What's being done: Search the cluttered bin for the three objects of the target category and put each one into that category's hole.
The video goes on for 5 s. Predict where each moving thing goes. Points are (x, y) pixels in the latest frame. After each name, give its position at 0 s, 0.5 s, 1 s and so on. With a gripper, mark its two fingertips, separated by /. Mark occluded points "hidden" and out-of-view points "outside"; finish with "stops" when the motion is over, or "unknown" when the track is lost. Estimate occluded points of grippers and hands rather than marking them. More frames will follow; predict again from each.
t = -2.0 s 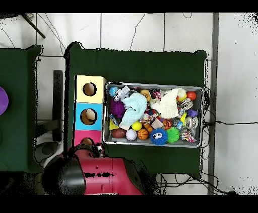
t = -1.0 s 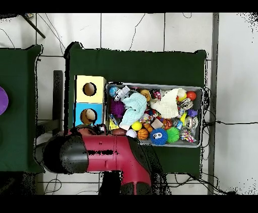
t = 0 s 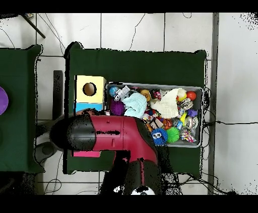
gripper: (97, 114)/(107, 112) (102, 113)/(112, 111) (111, 111)/(121, 111) (119, 112)/(129, 112) (120, 113)/(130, 113) (118, 112)/(128, 111) (118, 112)/(127, 112) (117, 116)/(126, 116) (117, 120)/(125, 120) stops

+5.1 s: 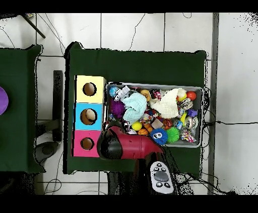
gripper: (116, 120)/(124, 119) (114, 118)/(121, 117) (110, 116)/(117, 115) (110, 117)/(117, 116) (112, 117)/(119, 116) (114, 117)/(121, 115) (111, 119)/(118, 117) (112, 123)/(119, 122) (114, 124)/(118, 123) (116, 123)/(117, 123) (116, 122)/(117, 122)

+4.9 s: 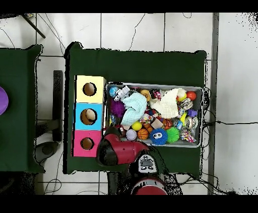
small blue-gray toy in clear bag: (114, 120) (114, 119) (113, 118) (110, 119) (107, 119) (103, 120) (102, 120) (102, 121) (101, 122) stops
gripper: (116, 123)/(117, 123) (116, 120)/(117, 120) (116, 120)/(117, 120) (113, 121)/(114, 121) (108, 121)/(109, 121) (105, 122)/(106, 121) (104, 123)/(105, 122) (103, 123)/(104, 123) (104, 124)/(105, 124) stops

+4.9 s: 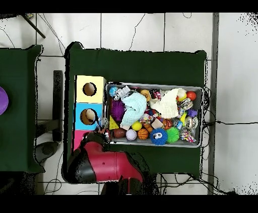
small blue-gray toy in clear bag: (101, 123) (100, 125) (96, 126) (93, 128) (92, 129) (92, 129) (91, 128) (89, 125) (88, 123) stops
gripper: (103, 125)/(104, 125) (103, 126)/(104, 126) (101, 128)/(102, 128) (95, 131)/(96, 130) (92, 134)/(93, 133) (92, 134)/(93, 134) (92, 133)/(93, 133) (91, 129)/(92, 129) (90, 126)/(91, 126) (89, 126)/(90, 126) (87, 128)/(88, 128)

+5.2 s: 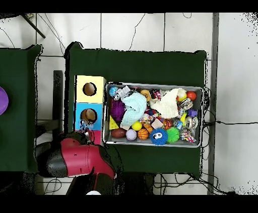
small blue-gray toy in clear bag: (86, 125) (85, 126) (87, 119) (89, 116) stops
gripper: (87, 128)/(88, 128) (85, 129)/(93, 127) (87, 128)/(95, 126) (88, 126)/(97, 125) (89, 126)/(98, 124) (93, 123)/(102, 121) (93, 123)/(103, 122) (106, 118)/(116, 118) (112, 115)/(122, 115) (113, 113)/(123, 113) (118, 111)/(128, 112)

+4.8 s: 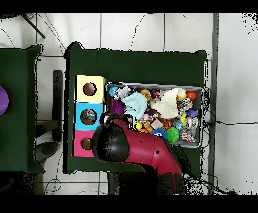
gripper: (115, 112)/(125, 112) (124, 111)/(133, 112) (134, 109)/(144, 110) (136, 109)/(146, 109) (136, 112)/(145, 112) (137, 114)/(147, 113) (138, 114)/(148, 113) (141, 113)/(151, 112) (145, 114)/(154, 113) (141, 119)/(150, 117) (139, 122)/(148, 121)

